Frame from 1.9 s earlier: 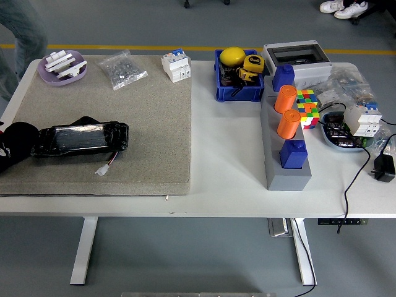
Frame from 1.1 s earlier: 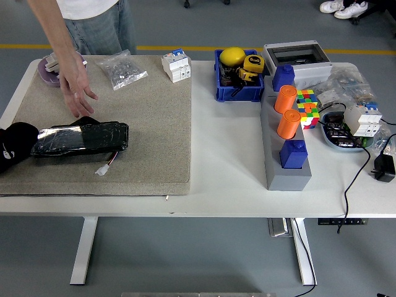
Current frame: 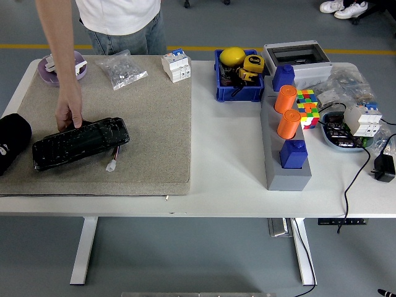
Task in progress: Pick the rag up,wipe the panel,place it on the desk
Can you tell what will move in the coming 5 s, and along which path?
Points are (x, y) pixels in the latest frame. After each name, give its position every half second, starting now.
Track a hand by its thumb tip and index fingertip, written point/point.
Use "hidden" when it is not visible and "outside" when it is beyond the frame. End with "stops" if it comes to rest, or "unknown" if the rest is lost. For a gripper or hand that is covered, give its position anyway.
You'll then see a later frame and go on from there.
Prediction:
black cloth rag: (7, 142) (2, 126) (12, 143) (17, 149) (28, 152) (50, 150) (80, 144) (101, 138) (107, 135) (87, 138) (61, 143)
left robot hand: (4, 152)/(6, 126) outside (18, 160)/(19, 132) (18, 160)/(19, 131) (29, 162)/(30, 133) (52, 160)/(54, 132) (80, 155)/(85, 127) (100, 148)/(106, 122) (105, 146)/(112, 119) (86, 150)/(91, 122) (61, 155)/(63, 126)
human hand: (78, 127)/(72, 126) (73, 127)/(80, 123) stops

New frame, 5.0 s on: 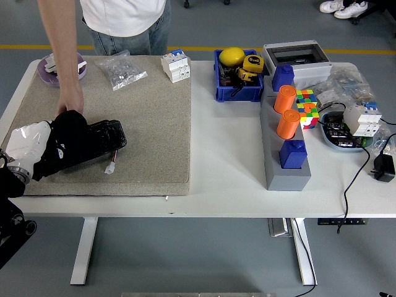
black cloth rag: (61, 143) (38, 147) (24, 150) (45, 147) (74, 141) (101, 137) (102, 137) (79, 141) (48, 149) (29, 154) (39, 151)
left robot hand: (61, 155)/(63, 126) (37, 160)/(38, 130) (24, 163)/(25, 133) (45, 160)/(48, 131) (73, 153)/(78, 125) (99, 149)/(105, 122) (100, 149)/(107, 121) (78, 155)/(82, 125) (48, 162)/(50, 132) (29, 167)/(31, 137) (38, 164)/(41, 134)

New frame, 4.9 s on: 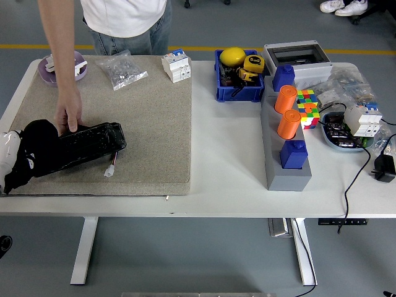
black cloth rag: (32, 153) (64, 145) (94, 139) (110, 137) (99, 139) (71, 145) (42, 149) (19, 139) (10, 137) (13, 146) (15, 152)
glossy black panel with connector: (78, 149) (79, 149) (79, 149) (79, 149) (79, 149) (78, 150) (76, 149) (79, 144) (81, 139) stops
left robot hand: (32, 165)/(35, 135) (62, 158)/(67, 129) (93, 152)/(98, 124) (108, 150)/(114, 123) (97, 152)/(103, 124) (70, 158)/(73, 128) (41, 163)/(43, 133) (18, 155)/(19, 126) (8, 153)/(9, 126) (11, 160)/(13, 133) (14, 166)/(16, 138)
human hand: (74, 131)/(81, 126) (74, 131)/(81, 126) (74, 131)/(81, 126) (74, 131)/(80, 126) (74, 131)/(80, 126) (73, 131)/(80, 126) (72, 131)/(80, 125) (78, 126)/(92, 122) outside outside outside

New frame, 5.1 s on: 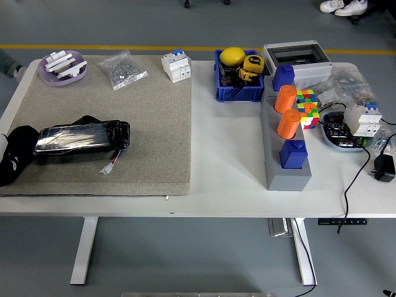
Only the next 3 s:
left robot hand: (14, 167)/(16, 139) (12, 164)/(12, 135) (9, 160)/(7, 128) (1, 153)/(3, 125) (0, 158)/(1, 126) outside outside

